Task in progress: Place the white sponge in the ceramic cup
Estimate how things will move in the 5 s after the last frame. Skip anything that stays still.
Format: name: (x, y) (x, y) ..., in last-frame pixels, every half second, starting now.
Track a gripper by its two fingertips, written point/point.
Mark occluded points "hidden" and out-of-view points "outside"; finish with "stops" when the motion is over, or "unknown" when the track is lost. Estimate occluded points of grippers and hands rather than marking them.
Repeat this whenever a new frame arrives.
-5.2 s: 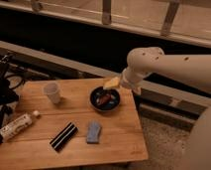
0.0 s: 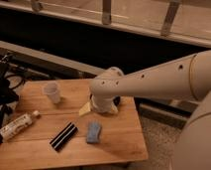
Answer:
robot's right gripper: (83, 116)/(113, 112) (80, 122)/(109, 115) (80, 129)/(108, 122) (79, 130)/(107, 123) (78, 130)/(106, 123) (80, 131)/(107, 124) (82, 132)/(107, 126) (79, 139)/(103, 131) (87, 137)/(97, 133) (92, 134)/(93, 133) (91, 132)/(92, 132)

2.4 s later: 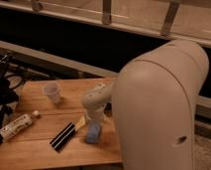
pale blue-gray sponge: (94, 132) (94, 132) (95, 132) (96, 132) (96, 132) (97, 132) (95, 129) (92, 125) (89, 121) (87, 117) (84, 113)
robot's right gripper: (79, 130)/(106, 123) (82, 132)/(108, 126) (79, 138)/(104, 130) (85, 137)/(98, 133) (91, 134)/(93, 134) (91, 133)/(92, 132) (90, 131)/(91, 131) (89, 129)/(90, 129) (88, 128)/(89, 127) (82, 117)/(83, 117) (81, 114)/(83, 114)

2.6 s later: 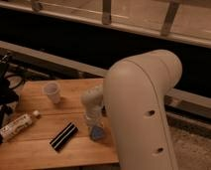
pale blue-gray sponge: (97, 132) (94, 128) (92, 124) (89, 120) (86, 116) (84, 112) (81, 108) (78, 104) (76, 100) (73, 96) (70, 92)
robot's right gripper: (91, 132)/(92, 132) (90, 130)/(91, 130) (89, 129)/(90, 128) (88, 126)/(89, 126) (81, 116)/(82, 116) (80, 113)/(82, 113) (79, 109)/(80, 108) (76, 103)/(77, 103) (73, 100)/(74, 100) (69, 97)/(70, 96) (64, 94)/(65, 93)

